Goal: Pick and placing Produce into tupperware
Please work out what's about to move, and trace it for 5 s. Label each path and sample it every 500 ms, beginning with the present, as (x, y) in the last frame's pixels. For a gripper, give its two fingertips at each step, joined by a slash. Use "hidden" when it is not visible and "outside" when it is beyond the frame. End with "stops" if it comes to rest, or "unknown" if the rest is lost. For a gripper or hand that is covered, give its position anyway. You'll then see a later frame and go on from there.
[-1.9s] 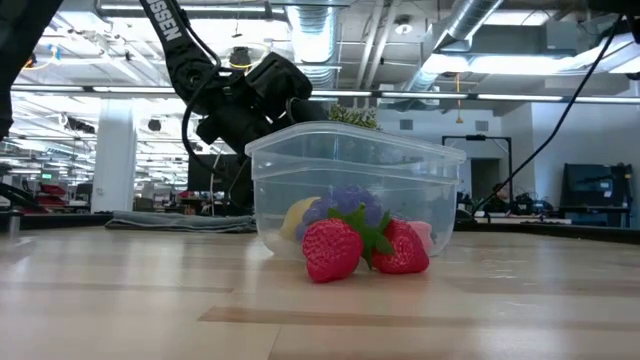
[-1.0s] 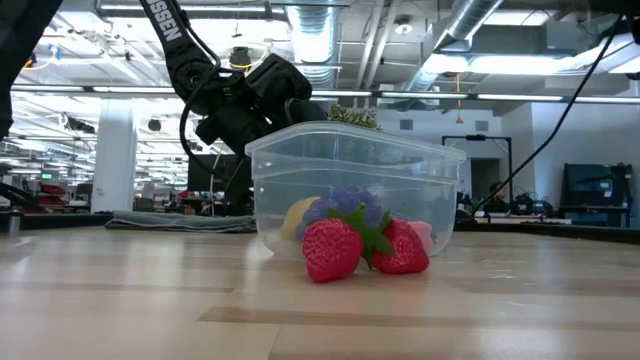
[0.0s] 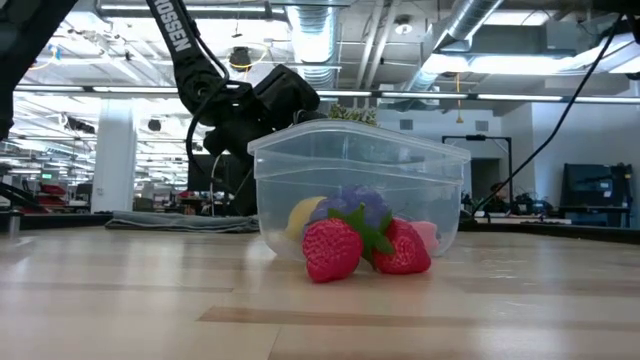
red strawberry: hidden hidden hidden hidden (277, 152) (276, 106) (304, 80) (325, 97) (349, 136) (383, 195) (387, 199)
robot's left gripper: (357, 231)/(343, 238) (355, 231)/(346, 236) (351, 228)/(342, 233) (327, 200)/(318, 203) (293, 177)/(282, 177) (290, 116)/(273, 113) (320, 58)/(300, 53) (351, 105)/(335, 105) (353, 126)/(337, 125) (355, 132)/(331, 130) (331, 93)/(289, 82)
robot's right gripper: outside/(597, 4) outside/(596, 4) outside/(596, 4) outside/(596, 5) outside/(597, 3) outside/(597, 3) outside/(597, 3) outside/(600, 22) (633, 4)/(602, 26) (634, 0)/(602, 23) (604, 17)/(579, 36)

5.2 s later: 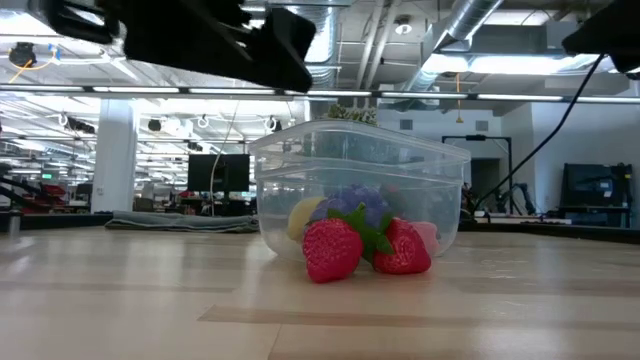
clear plastic tupperware: (359, 190) (359, 190) (368, 191) (380, 193) (391, 194) stops
red strawberry: (389, 201) (389, 201) (402, 202) (417, 204) (433, 205) stops
yellow lemon: (311, 220) (311, 220) (321, 220) (333, 221) (346, 221) (342, 221) (338, 221) stops
purple grapes: (352, 215) (352, 215) (363, 216) (376, 217) (389, 218) stops
robot's left gripper: (313, 83)/(259, 71) (277, 82)/(194, 61) (316, 149)/(234, 144) (326, 185)/(273, 196) (319, 114)/(264, 115) (278, 122)/(226, 144) (277, 111)/(226, 131) (339, 174)/(298, 216) (347, 182)/(312, 221) (350, 213)/(317, 252) (348, 230)/(311, 265)
robot's right gripper: (590, 30)/(567, 48) (580, 29)/(559, 48) (590, 59)/(565, 75) (590, 60)/(565, 77) (590, 62)/(565, 78) (569, 69)/(549, 83) (565, 65)/(545, 80) (584, 56)/(560, 73) (595, 52)/(568, 70) stops

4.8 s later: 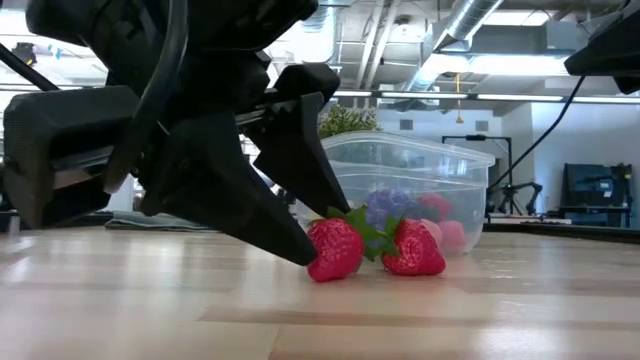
red strawberry: (336, 247) (326, 250) (316, 252) (322, 257) (326, 258) (327, 258) (330, 258) (341, 256) stops
robot's left gripper: (351, 222)/(317, 258) (323, 252)/(278, 289) (310, 258)/(258, 296) (343, 240)/(286, 272) (347, 241)/(291, 267) (347, 243)/(293, 267) (347, 242)/(299, 264) (342, 244)/(308, 260) (332, 251)/(301, 264) (287, 283)/(247, 307) (268, 249)/(213, 274)
robot's right gripper: (595, 52)/(568, 71) (594, 52)/(568, 71) (595, 52)/(569, 71) (596, 52)/(569, 71) (596, 52)/(570, 71) (596, 52)/(570, 71) (596, 52)/(570, 72) (596, 52)/(570, 71) (596, 52)/(570, 71) (603, 53)/(574, 73) (608, 52)/(578, 72)

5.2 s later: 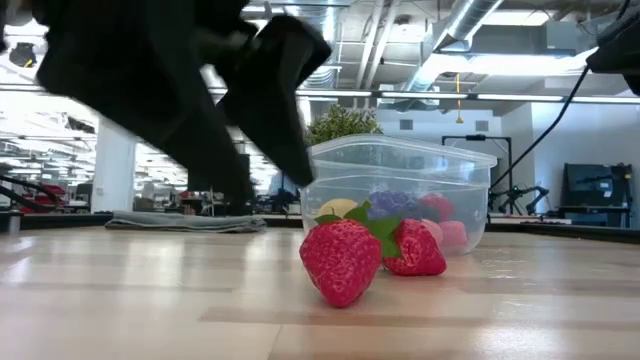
red strawberry: (342, 259) (342, 259) (342, 259) (342, 259) (342, 259) (342, 259) (340, 259) (337, 258) (334, 257) (328, 258) (321, 256)
robot's left gripper: (300, 194)/(243, 213) (357, 113)/(283, 124) (416, 71)/(349, 81) (446, 84)/(372, 102) (417, 169)/(334, 195) (404, 180)/(317, 207) (376, 213)/(289, 241) (374, 262)/(287, 291) (375, 280)/(286, 309) (366, 279)/(270, 304) (350, 283)/(282, 300)
robot's right gripper: (622, 47)/(588, 69) (623, 46)/(589, 69) (623, 46)/(589, 69) (633, 45)/(597, 68) outside/(616, 62) outside/(616, 63) outside/(616, 63) outside/(616, 63) outside/(615, 67) stops

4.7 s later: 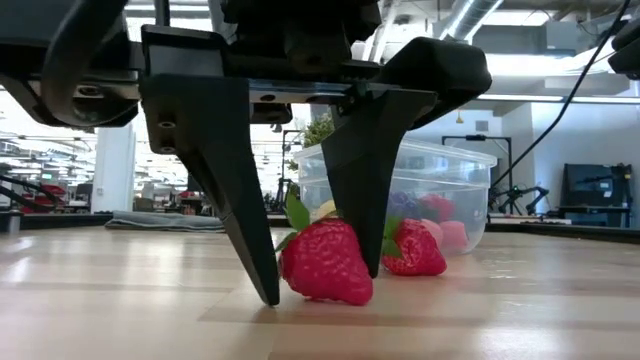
red strawberry: (324, 258) (319, 254) (341, 152) (364, 97) (365, 134) (364, 153) hidden hidden hidden hidden hidden
robot's left gripper: (363, 280)/(269, 304) (348, 277)/(284, 295) (362, 152)/(316, 164) (375, 110)/(348, 121) (375, 135)/(356, 144) (371, 145)/(351, 156) (314, 36)/(297, 33) outside outside outside (73, 2)/outside
robot's right gripper: outside/(615, 68) outside/(615, 68) outside/(615, 70) outside/(615, 69) outside/(616, 70) outside/(616, 70) (582, 71)/(561, 91) (525, 194)/(502, 200) (497, 241)/(476, 242) (478, 250)/(457, 254) (449, 235)/(433, 244)

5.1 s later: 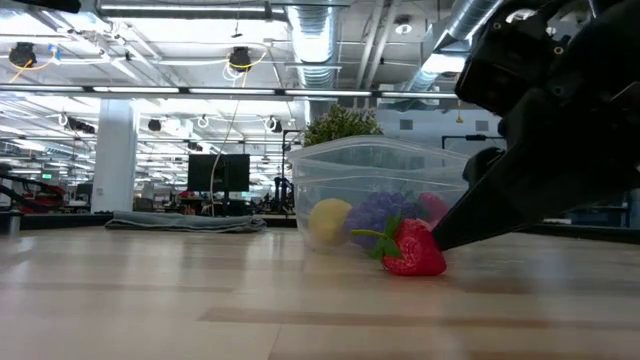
red strawberry: (429, 208) (426, 208) (423, 208) (421, 208) (421, 208) (419, 208) (418, 208) (416, 208) (416, 208) (416, 208) hidden
red strawberry with long stem: (409, 247) (409, 247) (409, 247) (405, 249) (395, 250) (386, 248) (384, 247) (381, 246) (382, 247) (386, 244) (406, 226)
robot's left gripper: (73, 2)/outside outside outside outside outside stops
robot's right gripper: (447, 231)/(431, 242) (443, 218)/(426, 232) (437, 219)/(422, 231) (434, 216)/(421, 230) (404, 280)/(397, 278) (403, 273)/(393, 273) (402, 275)/(395, 274) (403, 275)/(395, 274) (406, 275)/(398, 275) (409, 265)/(395, 268) (441, 251)/(412, 262)

